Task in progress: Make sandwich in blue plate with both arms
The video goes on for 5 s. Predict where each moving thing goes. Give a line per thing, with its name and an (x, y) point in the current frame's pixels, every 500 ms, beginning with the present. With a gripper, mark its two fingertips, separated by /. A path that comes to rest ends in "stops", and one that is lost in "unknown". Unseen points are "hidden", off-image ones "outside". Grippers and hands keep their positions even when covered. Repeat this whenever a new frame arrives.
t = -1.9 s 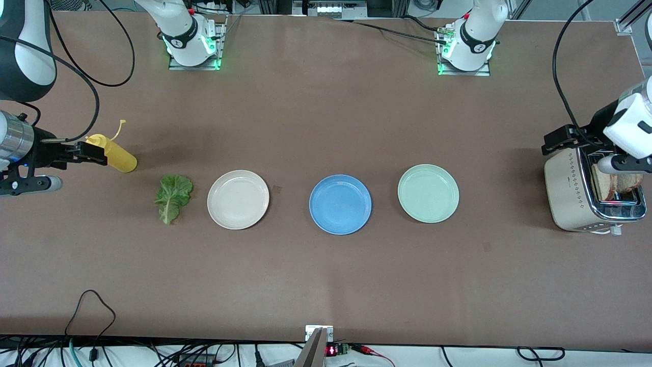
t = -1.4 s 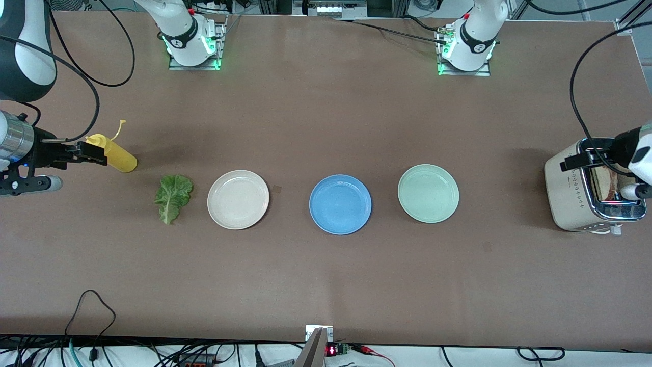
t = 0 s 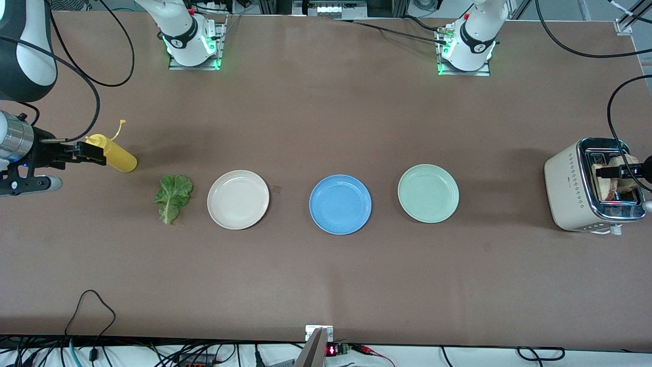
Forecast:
bread slice: (604, 186) (604, 185) (605, 185) (606, 181) (599, 164) (526, 162) (443, 179) (380, 187) (336, 196) (331, 201) (332, 201)
robot's left gripper: (598, 173)/(627, 171) (594, 174)/(614, 172) (597, 172)/(609, 171) (604, 171)/(607, 171) (617, 150)/(621, 150) (536, 149)/(539, 150) (447, 166)/(450, 167) (367, 167)/(370, 167) (334, 184)/(336, 184) (330, 187)/(332, 188) (333, 189)/(335, 190)
robot's right gripper: (65, 166)/(103, 162) (66, 166)/(103, 162) (66, 166)/(103, 162) (66, 166)/(103, 162) (66, 166)/(103, 162) (68, 164)/(105, 161) (78, 157)/(114, 154) (82, 157)/(118, 153) (92, 168)/(127, 165) (126, 187)/(156, 186) (143, 185)/(172, 184)

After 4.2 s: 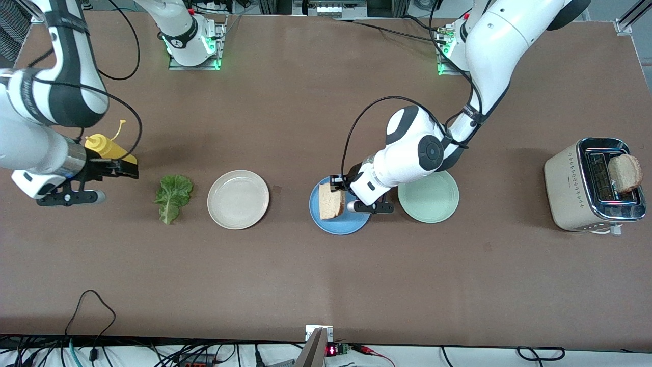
bread slice: (331, 201) (331, 201) (333, 200) (338, 201) (342, 205) stops
robot's left gripper: (331, 188)/(333, 189) (330, 188)/(333, 188) (334, 189)/(336, 189) (340, 189)/(343, 189) (347, 196)/(363, 195) (369, 197)/(393, 194) (436, 195)/(462, 189) (486, 198)/(521, 196) (501, 199)/(538, 198) (529, 198)/(569, 196) (559, 175)/(601, 174)
robot's right gripper: (103, 178)/(136, 176) (141, 185)/(170, 184) (141, 186)/(170, 186) (143, 188)/(171, 187) (144, 186)/(174, 182) (133, 200)/(163, 197) (147, 211)/(175, 209) (153, 213)/(173, 212) (163, 213)/(169, 212) (164, 214)/(165, 214) (157, 207)/(158, 207)

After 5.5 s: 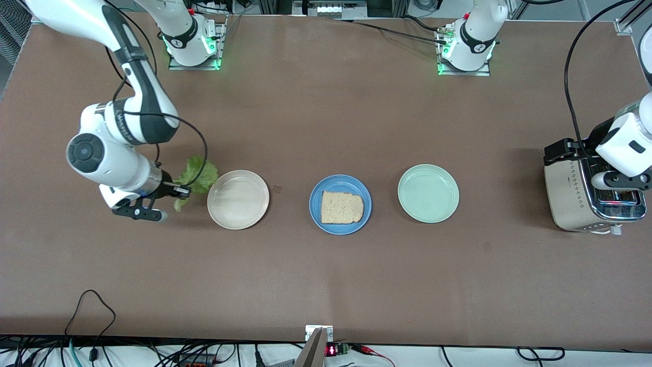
green lettuce leaf: (197, 180) (245, 188) (294, 195) (333, 200) (341, 200) stops
robot's right gripper: (180, 197)/(181, 197) (238, 189)/(239, 190) (283, 203)/(284, 204) (313, 206)/(313, 207) (323, 204)/(324, 207) (299, 199)/(310, 218) (224, 186)/(246, 205) (137, 166)/(165, 170) (79, 145)/(108, 137) (51, 144)/(76, 125) (50, 151)/(67, 125)

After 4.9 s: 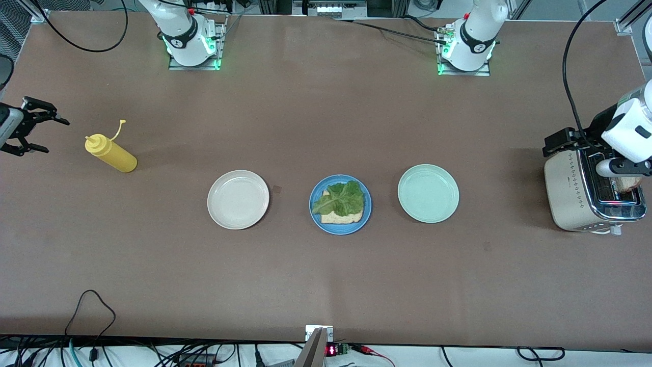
yellow mustard bottle: (112, 153) (112, 153) (112, 153) (112, 153) (112, 153) (112, 154) (115, 159) (119, 168) (123, 178) (143, 179) (181, 169)
robot's left gripper: (545, 154)/(584, 153) (544, 147)/(583, 147) (545, 147)/(584, 146) (547, 145)/(586, 145) stops
robot's right gripper: (48, 149)/(67, 124) (60, 158)/(73, 131) (70, 154)/(80, 127) (90, 160)/(99, 135) (98, 167)/(106, 143) (107, 171)/(115, 147) (116, 175)/(124, 150) (125, 174)/(129, 158) (130, 192)/(133, 177) (141, 194)/(143, 179) (177, 182)/(181, 165)

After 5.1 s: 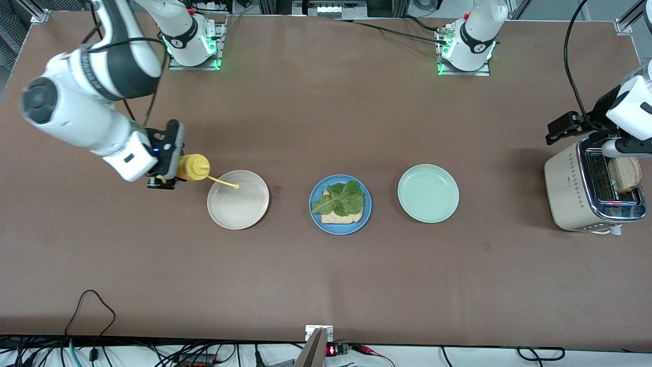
yellow mustard bottle: (187, 167) (219, 164) (242, 178) (238, 183) (232, 186) (220, 189) (167, 180) (114, 172) (95, 165) (100, 164) (109, 164)
robot's left gripper: (548, 142)/(588, 141) (548, 143)/(588, 142) (548, 143)/(589, 142) (551, 146)/(592, 145) (566, 153)/(607, 150) (555, 148)/(596, 146) (598, 164)/(635, 156) (617, 172)/outside (624, 175)/outside (619, 175)/(651, 175) (622, 175)/(640, 175)
robot's right gripper: (183, 181)/(187, 164) (218, 175)/(223, 160) (242, 190)/(246, 176) (256, 198)/(260, 184) (261, 196)/(265, 183) (216, 202)/(223, 187) (144, 193)/(150, 175) (118, 185)/(120, 167) (102, 174)/(103, 159) (108, 173)/(110, 159) (119, 173)/(121, 160)

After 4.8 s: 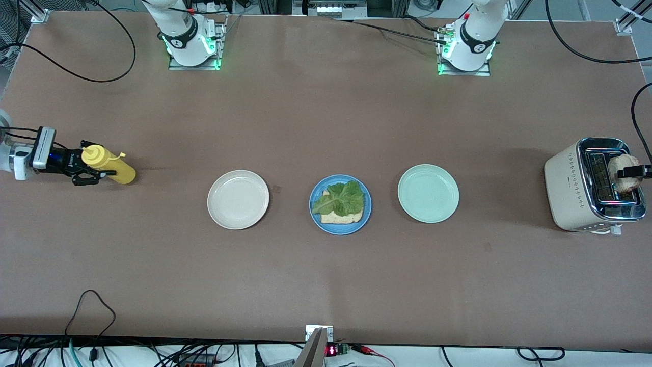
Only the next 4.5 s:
bread slice: (622, 175) (622, 175) (622, 175) (625, 168) (621, 149) (547, 150) (471, 166) (417, 181) (380, 185) (348, 185)
robot's left gripper: (620, 175)/(647, 175) (621, 174)/(638, 174) (627, 174)/(631, 174) (638, 165)/(641, 165) (636, 144)/(638, 144) (562, 147)/(564, 148) (479, 165)/(481, 165) (425, 179)/(427, 179) (379, 182)/(381, 182) (350, 182)/(352, 183)
robot's right gripper: (117, 172)/(119, 159) (118, 173)/(120, 160) (112, 179)/(117, 154) (104, 176)/(110, 151) (80, 168)/(85, 143) (49, 162)/(53, 132) (29, 149)/(31, 112) (58, 144)/(69, 107) (75, 147)/(105, 120) (90, 153)/(125, 142)

